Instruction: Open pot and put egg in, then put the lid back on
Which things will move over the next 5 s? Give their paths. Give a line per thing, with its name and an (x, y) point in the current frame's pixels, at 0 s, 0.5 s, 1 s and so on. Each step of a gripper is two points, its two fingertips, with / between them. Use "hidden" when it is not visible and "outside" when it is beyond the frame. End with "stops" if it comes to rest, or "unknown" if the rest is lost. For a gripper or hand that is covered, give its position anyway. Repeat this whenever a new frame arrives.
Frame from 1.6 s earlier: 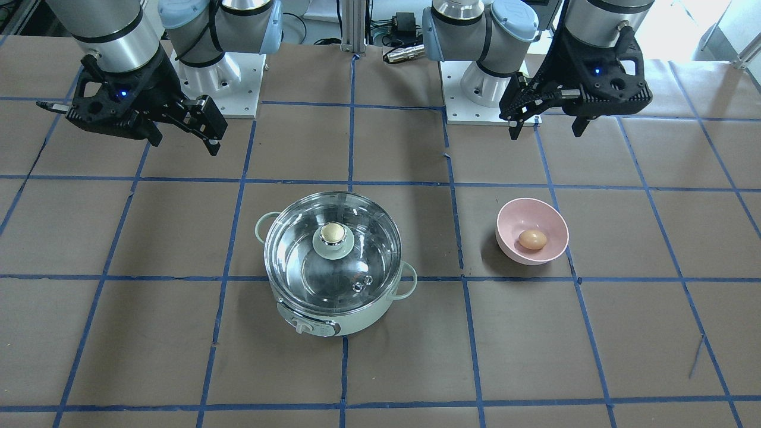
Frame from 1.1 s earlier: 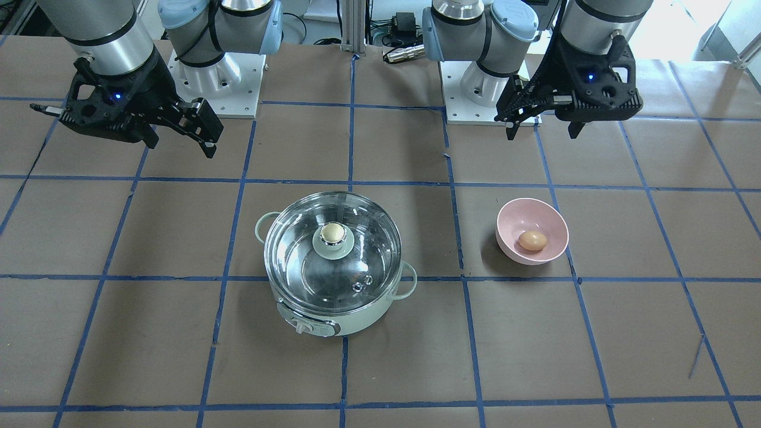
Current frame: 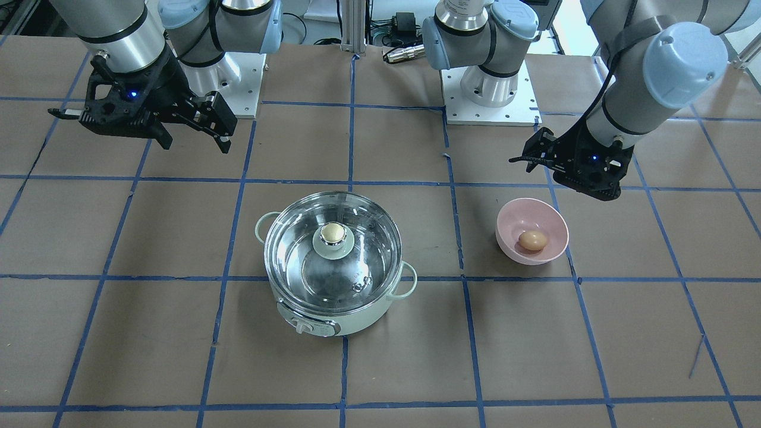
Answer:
glass pot lid: (333, 250) (333, 250) (333, 250) (333, 250) (333, 250) (333, 250) (333, 250) (332, 249) (330, 248) (297, 241) (258, 233)
robot's left gripper: (576, 193)/(532, 173) (572, 217)/(536, 188) (563, 229)/(535, 196) (551, 232)/(530, 198) (546, 234)/(530, 199) (545, 250)/(530, 215) (540, 253)/(526, 218) (539, 254)/(525, 219) (538, 255)/(525, 220) (536, 257)/(523, 222) (533, 255)/(523, 226)
robot's right gripper: (228, 150)/(174, 146) (275, 182)/(221, 179) (336, 229)/(285, 224) (357, 239)/(308, 235) (353, 242)/(312, 239) (353, 243)/(312, 239) (350, 242)/(315, 239) (346, 242)/(320, 240) (345, 239)/(318, 237) (332, 231)/(304, 229) (272, 219)/(243, 216)

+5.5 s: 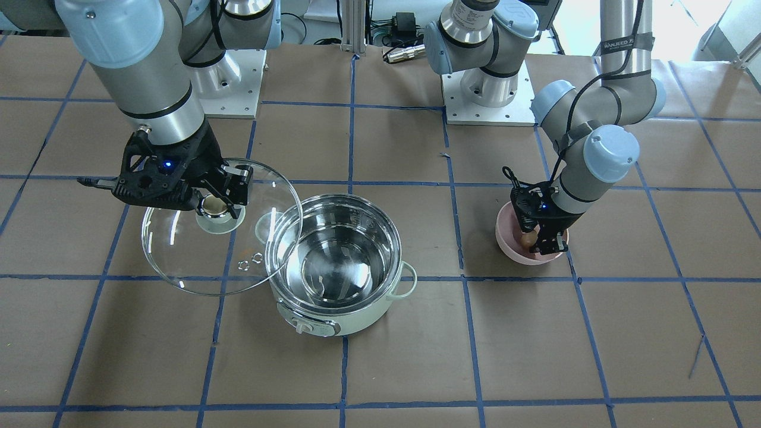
glass pot lid: (222, 226) (211, 220) (200, 215) (192, 210) (192, 210) (193, 209) (192, 210) (188, 211) (184, 211) stops
brown egg: (530, 238) (535, 234) (539, 230) (529, 229) (482, 235) (434, 242) (381, 259) (357, 269) (344, 275) (332, 282) (332, 283)
robot's left gripper: (532, 250)/(526, 232) (535, 250)/(528, 232) (540, 246)/(532, 228) (544, 240)/(533, 222) (506, 242)/(489, 224) (445, 253)/(423, 238) (384, 269)/(361, 255) (355, 283)/(332, 271) (345, 289)/(322, 278) stops
robot's right gripper: (237, 214)/(207, 211) (213, 205)/(183, 204) (203, 199)/(172, 197) (205, 197)/(175, 196) (206, 196)/(176, 195) (205, 197)/(175, 196) (204, 198)/(174, 196) (200, 198)/(170, 197) (191, 199)/(161, 198) stops

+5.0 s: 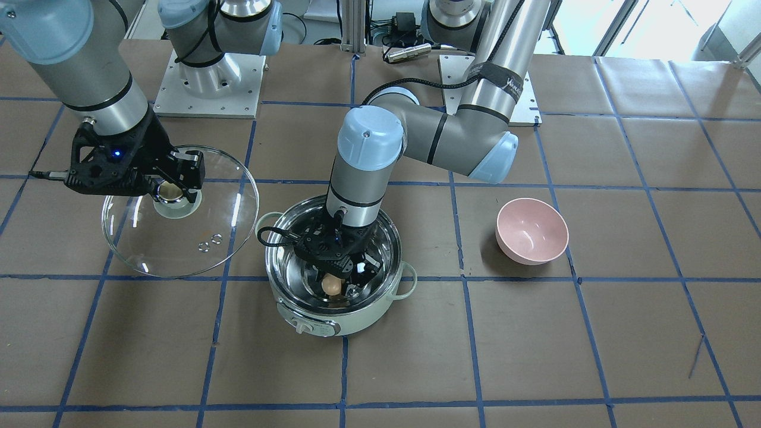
glass pot lid: (180, 212) (181, 211) (188, 212) (243, 224) (298, 236) (333, 244) stops
brown egg: (332, 283) (340, 291) (347, 298) stops
robot's left gripper: (344, 292)/(321, 281) (357, 287)/(320, 270) (406, 250)/(364, 235) (505, 192)/(454, 183) (551, 147)/(492, 144) (548, 124)/(489, 122) stops
robot's right gripper: (192, 199)/(163, 197) (195, 198)/(165, 197) (195, 198)/(166, 197) (222, 200)/(193, 197) (309, 218)/(281, 213) (350, 233)/(323, 228) (350, 236)/(323, 232) (349, 237)/(322, 234) stops

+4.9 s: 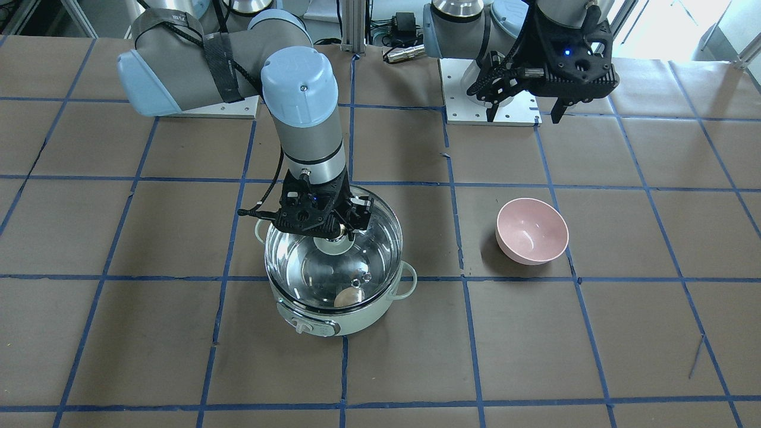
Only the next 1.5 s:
robot's right gripper: (348, 237)/(319, 233) (352, 237)/(312, 232) (323, 227)/(276, 221) (276, 181)/(219, 172)

